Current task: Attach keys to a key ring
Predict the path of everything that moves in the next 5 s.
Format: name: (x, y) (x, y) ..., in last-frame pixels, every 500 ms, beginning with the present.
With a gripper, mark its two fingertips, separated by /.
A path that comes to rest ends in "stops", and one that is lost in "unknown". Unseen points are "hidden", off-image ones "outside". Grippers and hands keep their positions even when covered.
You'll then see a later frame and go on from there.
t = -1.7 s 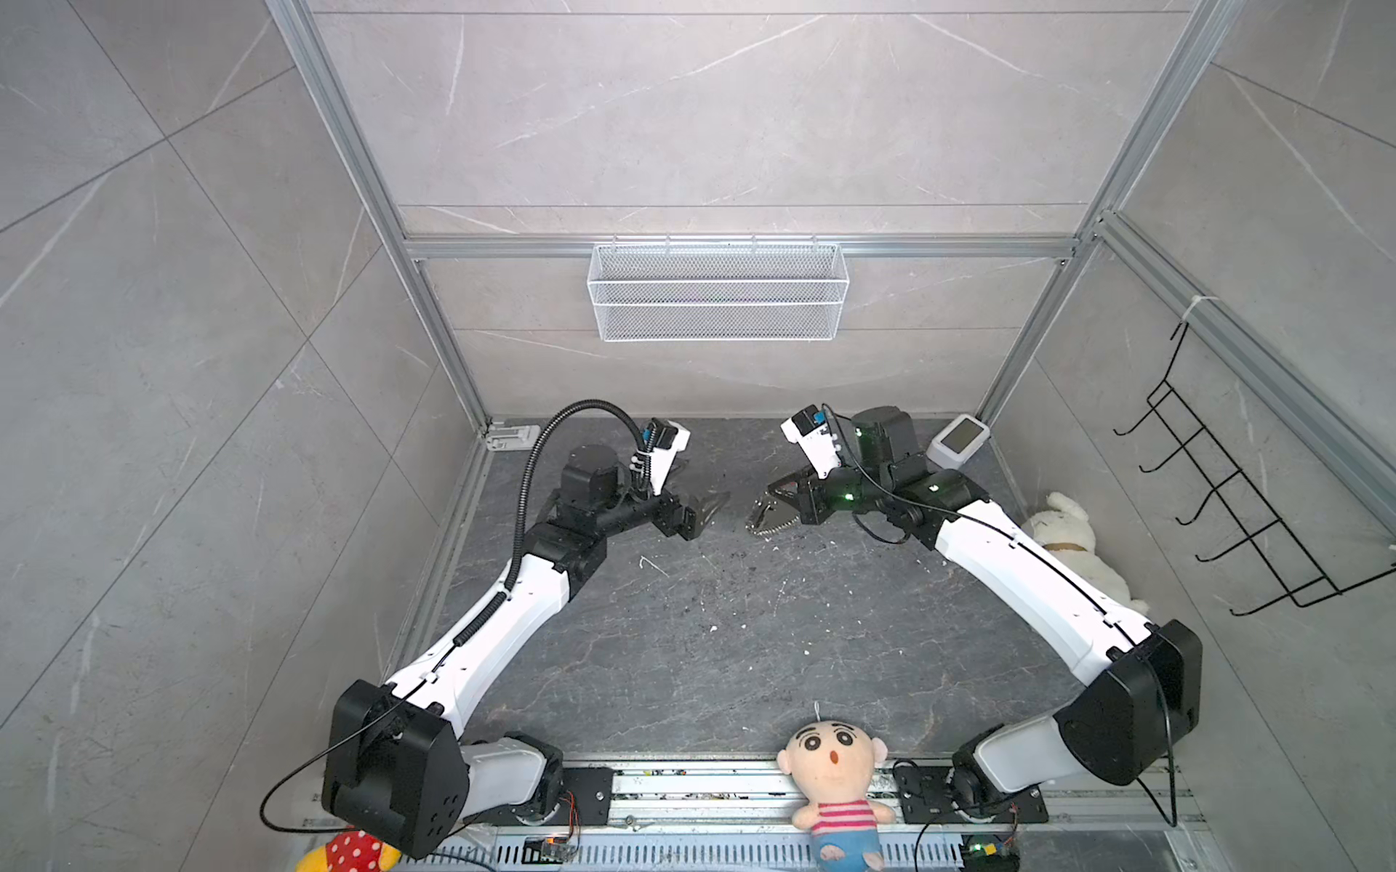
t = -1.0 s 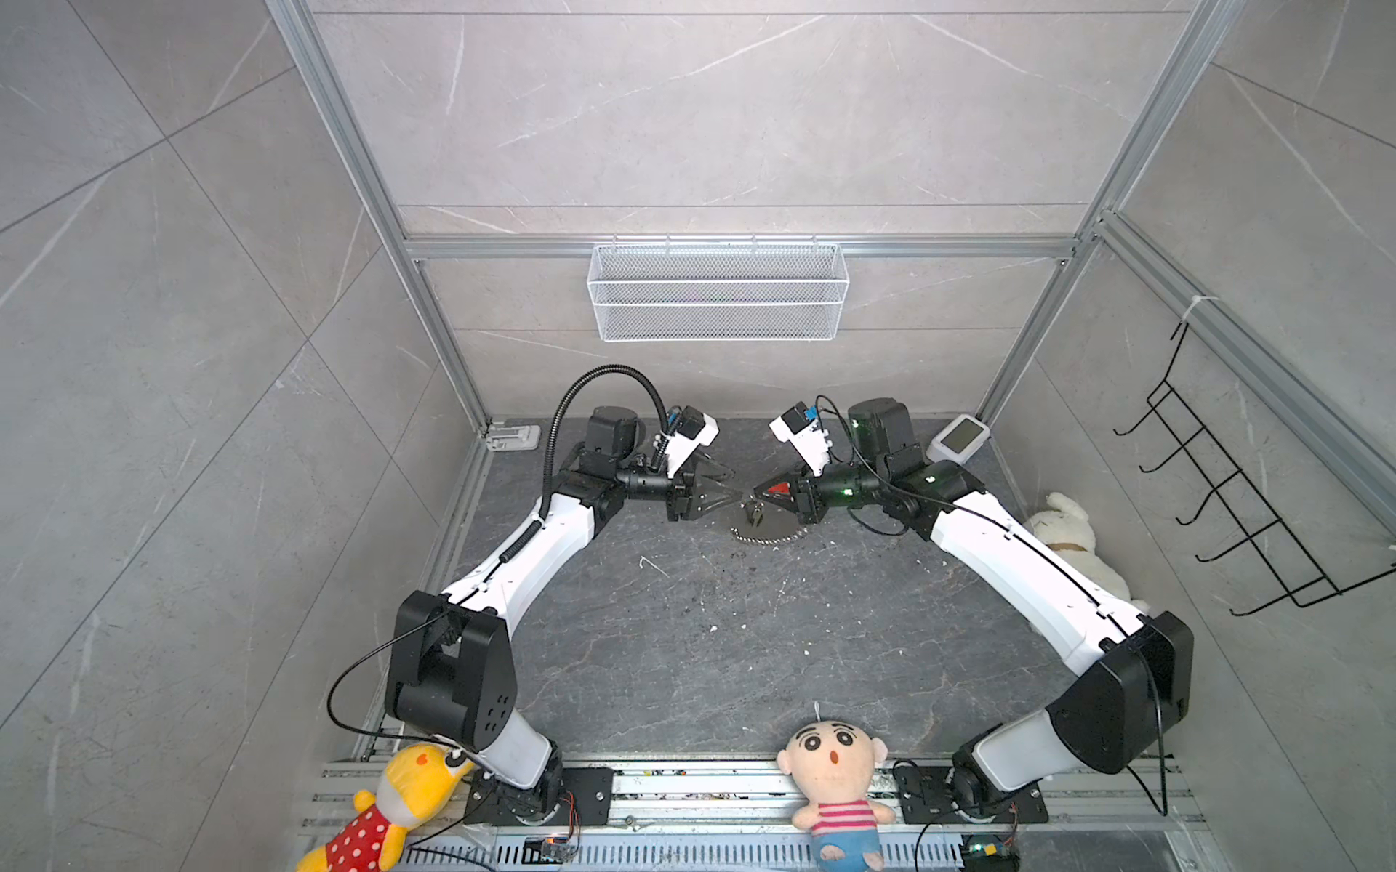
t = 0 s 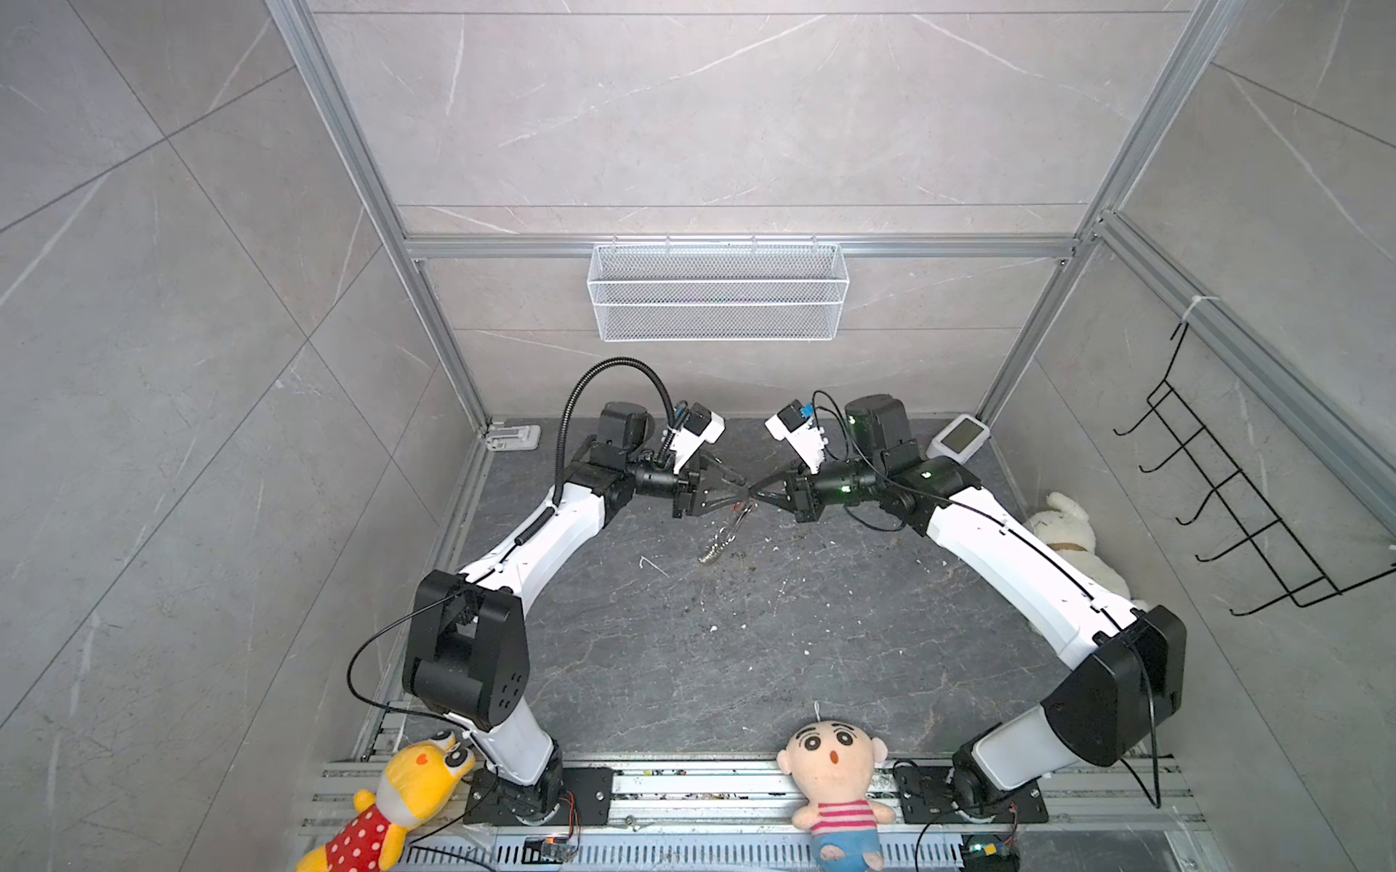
metal key ring holder with red handle: (729, 525) (744, 521) (759, 517) (731, 519) (726, 519) (755, 517) (754, 506) (752, 492) (753, 488) (754, 492) (739, 484)
robot's left gripper: (745, 484)/(747, 496) (746, 489)/(747, 496) (745, 493)/(745, 493) (744, 490)/(744, 493) (743, 494)/(743, 494) (748, 493)/(748, 493) (750, 479)/(750, 479) (757, 464)/(757, 464) stops
robot's right gripper: (751, 492)/(751, 492) (748, 491)/(748, 491) (748, 489)/(748, 489) (744, 487)/(745, 487) (744, 488)/(744, 487) (742, 486)/(751, 479) (784, 469)/(796, 461) (772, 479)/(786, 470) (764, 475)/(777, 465) (763, 472)/(764, 471) (755, 475)/(755, 475)

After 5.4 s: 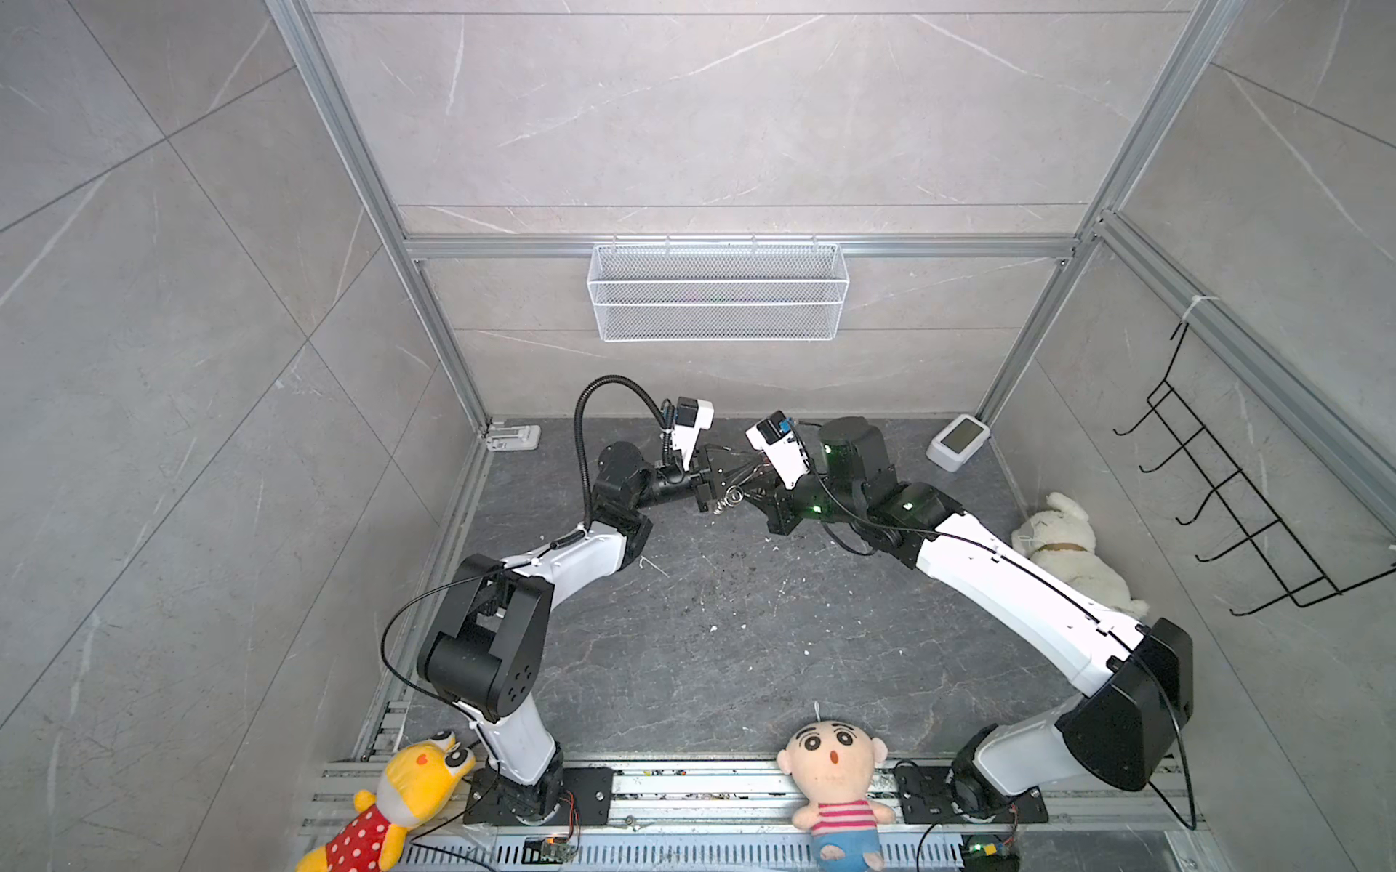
metal key ring holder with red handle: (737, 484) (774, 504) (759, 486) (763, 500) (772, 494) (779, 493) (781, 496) (774, 509) stops
key with black tag: (742, 501) (781, 519) (761, 512) (767, 528) (776, 514) (781, 497) (783, 497) (780, 502) (778, 504) (777, 505) (781, 515)
robot's right gripper: (739, 490)/(739, 489) (773, 493)/(782, 484) (795, 468)/(805, 464) (779, 465)/(790, 462) (766, 464)/(776, 462) (803, 450)/(822, 450) (779, 454)/(792, 452) (771, 462)/(782, 459) stops

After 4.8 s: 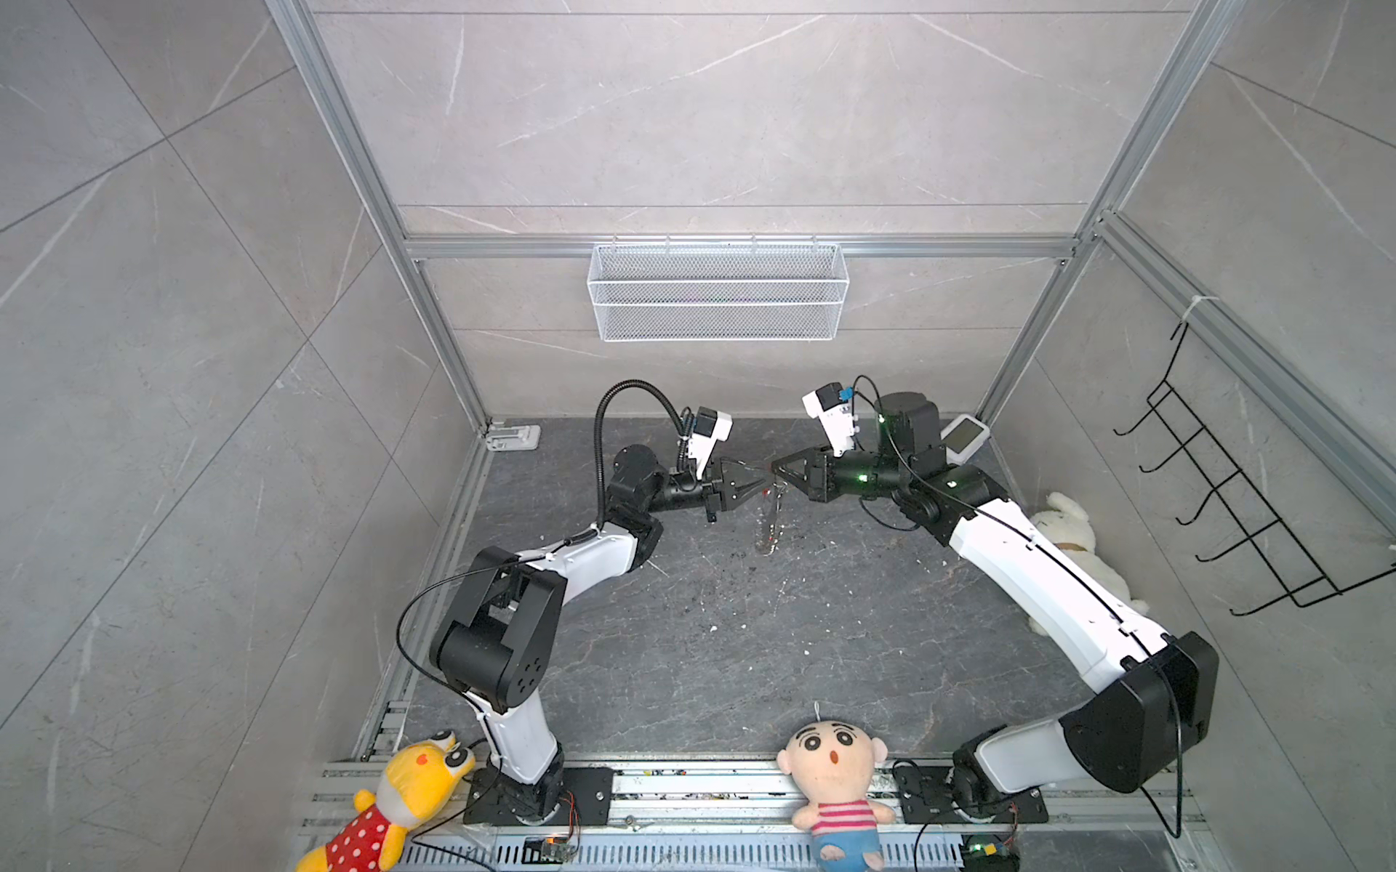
metal key ring holder with red handle: (772, 512) (771, 527) (771, 541) (765, 555) (748, 569) (731, 582) (736, 579) (747, 574) stops
key with black tag: (777, 506) (789, 534) (800, 563) (801, 587) (771, 596) (741, 605) (734, 599) (733, 594) hidden hidden hidden
robot's left gripper: (775, 478)/(775, 478) (776, 482)/(776, 482) (777, 477)/(777, 477) (772, 481)/(772, 481) (713, 523)/(731, 526) (669, 604)/(691, 596) (702, 572)/(720, 562) (697, 562)/(716, 555) (713, 600)/(729, 603) (715, 598)/(725, 602) (722, 607)/(722, 607)
robot's right gripper: (773, 467)/(776, 466) (777, 472)/(787, 468) (780, 474)/(788, 471) (825, 485)/(836, 485) (806, 556)/(819, 559) (772, 562)/(789, 567) (749, 575)/(765, 581) (771, 572)/(790, 575) stops

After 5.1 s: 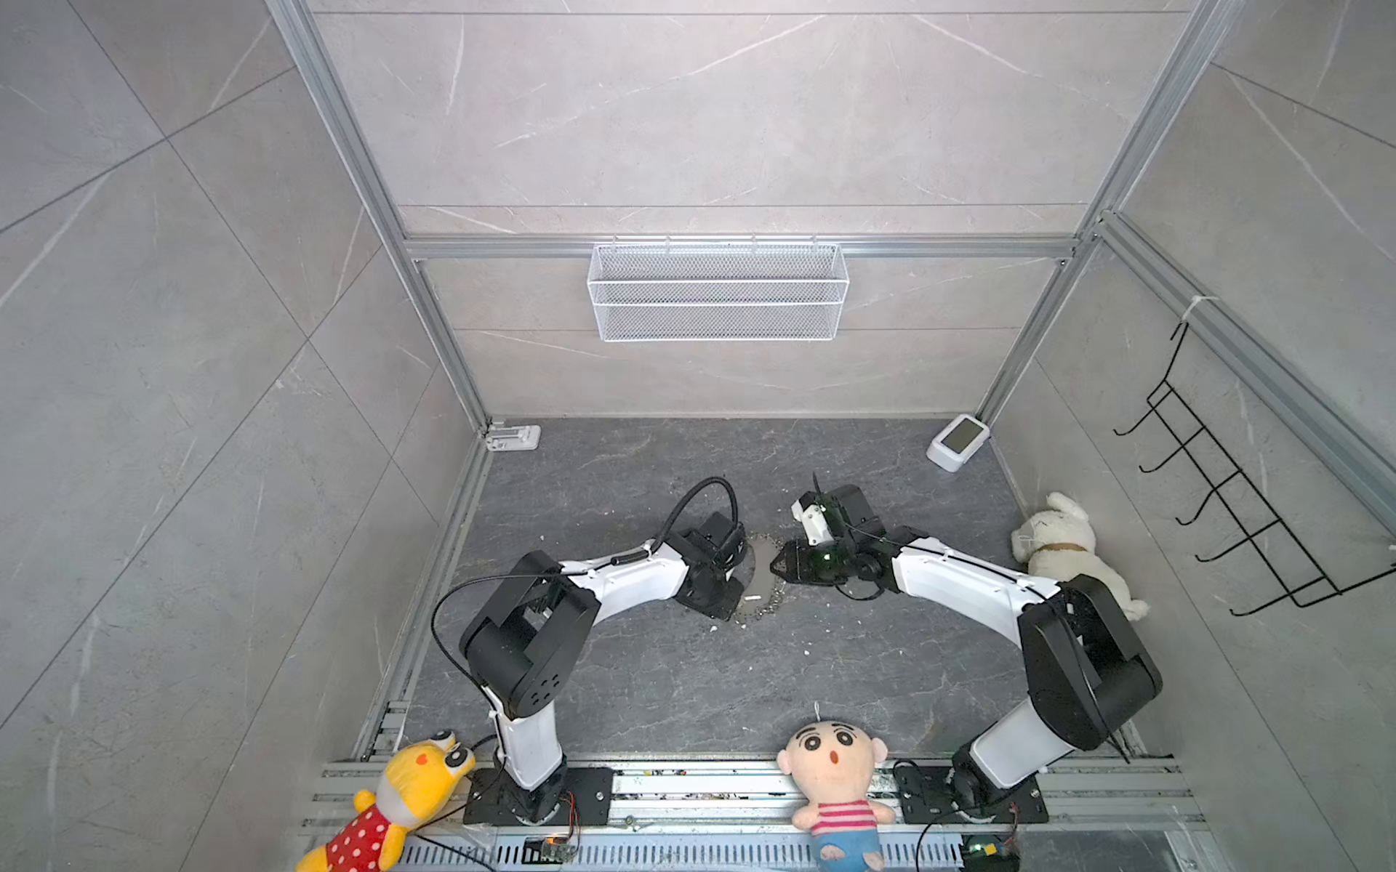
metal key ring holder with red handle: (748, 573) (749, 572) (752, 561) (749, 538) (754, 535) (756, 525) (748, 535) (735, 567) (735, 567) (739, 560) (742, 553)
robot's left gripper: (722, 607)/(722, 607) (721, 606)/(721, 606) (727, 582)/(727, 582) (737, 514)/(737, 514) (746, 510)/(746, 510) (748, 509)/(748, 509) (747, 509)/(747, 509) (747, 498)/(747, 498) (715, 556)/(726, 559) (717, 607)/(727, 608) (731, 552)/(742, 552)
robot's right gripper: (772, 569)/(789, 570) (767, 567)/(783, 568) (751, 561)/(763, 564) (756, 512)/(771, 512) (755, 485)/(773, 484) (749, 493)/(768, 490) (753, 498)/(773, 495) (764, 524)/(784, 521) (765, 554)/(784, 553) (756, 575)/(774, 577) (784, 560)/(803, 565)

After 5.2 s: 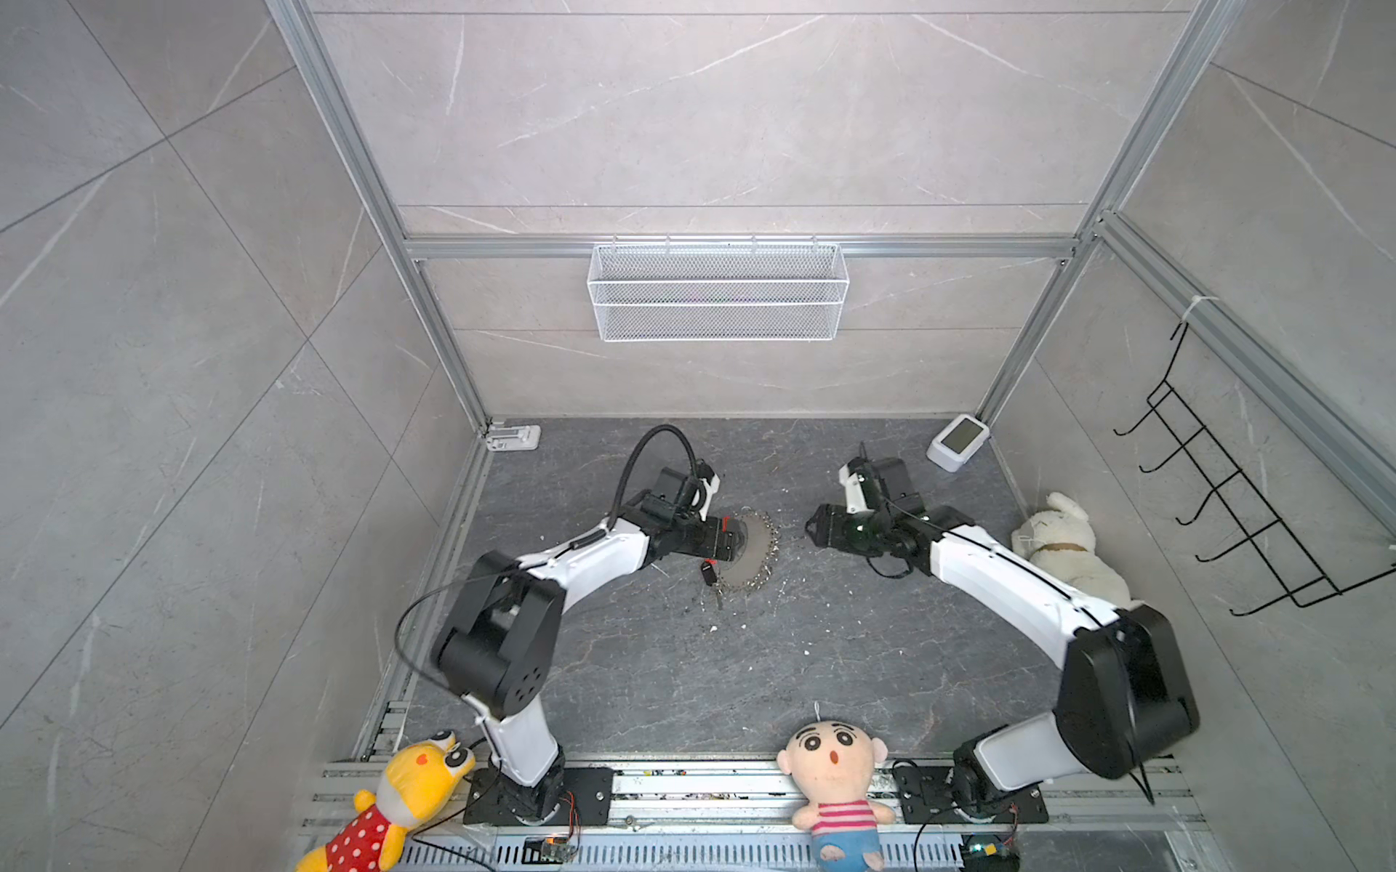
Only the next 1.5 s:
robot's left gripper: (699, 535)/(739, 540) (567, 527)/(618, 534) (523, 564)/(574, 558) (521, 558)/(572, 550)
robot's right gripper: (806, 528)/(835, 534) (898, 536)/(951, 542) (890, 539)/(945, 545) (881, 535)/(934, 538)

